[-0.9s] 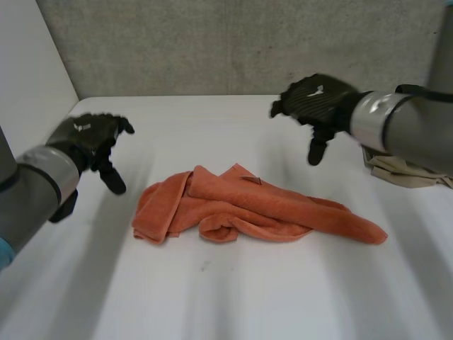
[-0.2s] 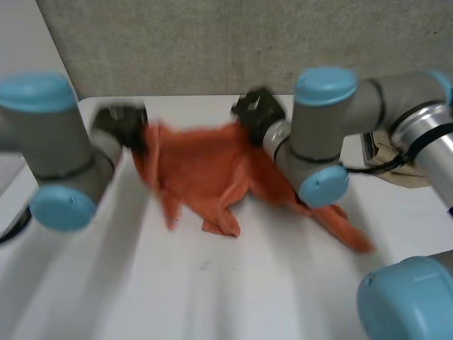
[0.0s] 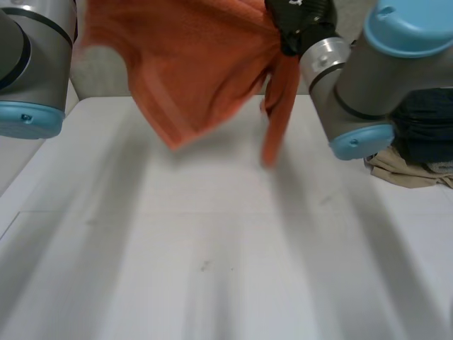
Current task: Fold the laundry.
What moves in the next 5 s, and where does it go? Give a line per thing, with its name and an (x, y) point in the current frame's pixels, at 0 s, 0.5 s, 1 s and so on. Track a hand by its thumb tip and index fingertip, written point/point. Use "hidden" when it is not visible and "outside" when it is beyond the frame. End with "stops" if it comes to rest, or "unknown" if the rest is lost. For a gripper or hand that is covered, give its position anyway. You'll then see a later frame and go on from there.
orange towel: (198, 57) (230, 160) (244, 198) (251, 196) (249, 178) (234, 143) (231, 53) (222, 126) (217, 168) (218, 166) (227, 200)
left robot hand: outside (148, 197)/(157, 158) (141, 215)/(154, 166) (160, 216)/(174, 178) (154, 161)/(163, 138) (142, 138)/(147, 120) outside outside (104, 202)/(119, 165) (105, 199)/(118, 174) (89, 230)/(108, 208)
right robot hand: (287, 52)/(276, 30) (298, 199)/(270, 162) (309, 213)/(272, 164) (314, 198)/(290, 174) (361, 191)/(347, 177) (375, 155)/(367, 141) (366, 47)/(358, 29) (344, 158)/(328, 135) (332, 222)/(312, 195) (334, 224)/(315, 198) (366, 256)/(336, 231)

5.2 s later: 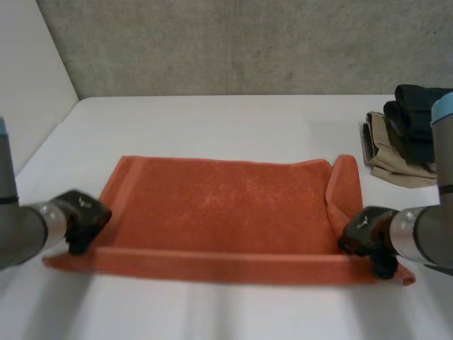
orange towel: (231, 220) (228, 21) (252, 130) (256, 141) (262, 157) (264, 168) (259, 158) (253, 160) (232, 124) (219, 134) (214, 150)
left robot hand: (79, 251)/(101, 228) outside (103, 182)/(111, 157) (129, 179)/(141, 127) (145, 172)/(154, 136) (136, 179)/(146, 151) (133, 197)/(150, 155) (91, 108)/(91, 95) (98, 31)/(99, 18) (99, 99)/(104, 83) (99, 163)/(106, 144)
right robot hand: (383, 275)/(347, 249) outside (328, 204)/(311, 182) (301, 153)/(286, 131) (288, 88)/(276, 68) (306, 73)/(297, 53) (296, 69)/(287, 47) (361, 101)/(351, 81) (342, 76)/(332, 55) (328, 137)/(314, 117) (326, 194)/(314, 175)

